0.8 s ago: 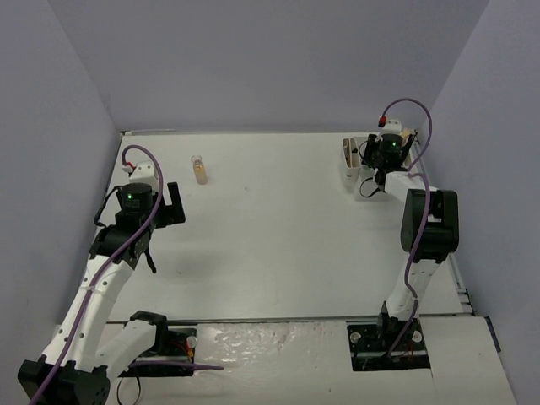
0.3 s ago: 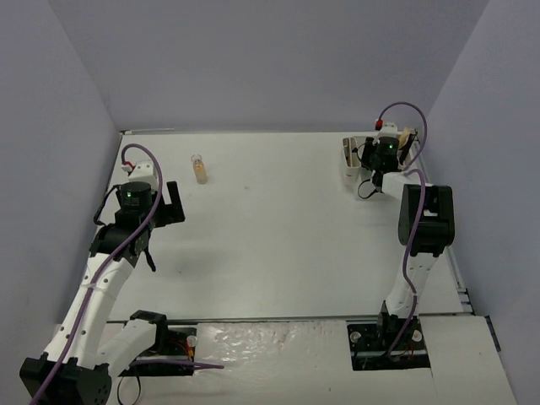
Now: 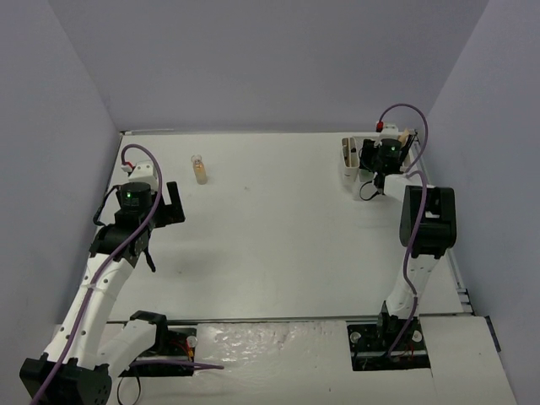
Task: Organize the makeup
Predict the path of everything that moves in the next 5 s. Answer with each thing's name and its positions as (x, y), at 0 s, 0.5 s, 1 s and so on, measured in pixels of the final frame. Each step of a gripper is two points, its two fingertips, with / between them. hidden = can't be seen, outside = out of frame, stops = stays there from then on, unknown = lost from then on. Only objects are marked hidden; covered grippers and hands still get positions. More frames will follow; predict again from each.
beige foundation bottle with clear cap: (199, 170) (199, 170) (199, 170) (199, 170) hidden hidden hidden (273, 182) (277, 194) (280, 203) (280, 206)
robot's left gripper: (147, 211)/(179, 207) (150, 211)/(181, 207) (165, 205)/(193, 200) (184, 187)/(208, 181) (192, 178)/(209, 175) (197, 175)/(205, 174) (211, 170)/(219, 171) (272, 184)/(278, 192) (279, 200)/(283, 210) (280, 207)/(283, 217) (280, 211)/(283, 221)
robot's right gripper: (365, 158)/(379, 159) (370, 143)/(392, 143) (360, 152)/(390, 149) (358, 168)/(390, 160) (353, 171)/(385, 163) (351, 173)/(381, 164) (331, 180)/(358, 166) (305, 193)/(325, 175) (283, 205)/(296, 185) (275, 205)/(283, 190) (273, 206)/(279, 193)

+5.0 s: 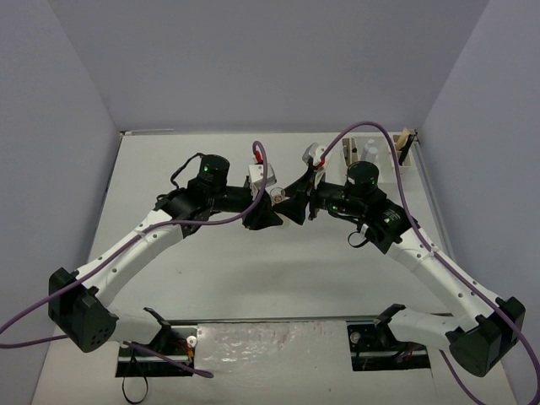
beige foundation bottle with clear cap: (280, 207) (279, 207) (280, 205) hidden hidden hidden hidden hidden hidden (375, 171) (375, 171)
robot's left gripper: (280, 211)/(283, 221) (280, 212)/(283, 221) (275, 198)/(286, 225) (217, 195)/(243, 208) (170, 214)/(201, 217) (165, 213)/(197, 215) (163, 213)/(196, 215) (162, 214)/(195, 216) (162, 214)/(195, 215) (161, 214)/(194, 215) (156, 213)/(190, 214)
robot's right gripper: (273, 206)/(279, 193) (272, 205)/(277, 195) (277, 200)/(284, 192) (328, 170)/(339, 166) (374, 154)/(385, 155) (378, 153)/(388, 155) (375, 160)/(385, 162) (374, 163)/(383, 165) (372, 160)/(392, 165) (383, 145)/(416, 152) (408, 163)/(448, 173)

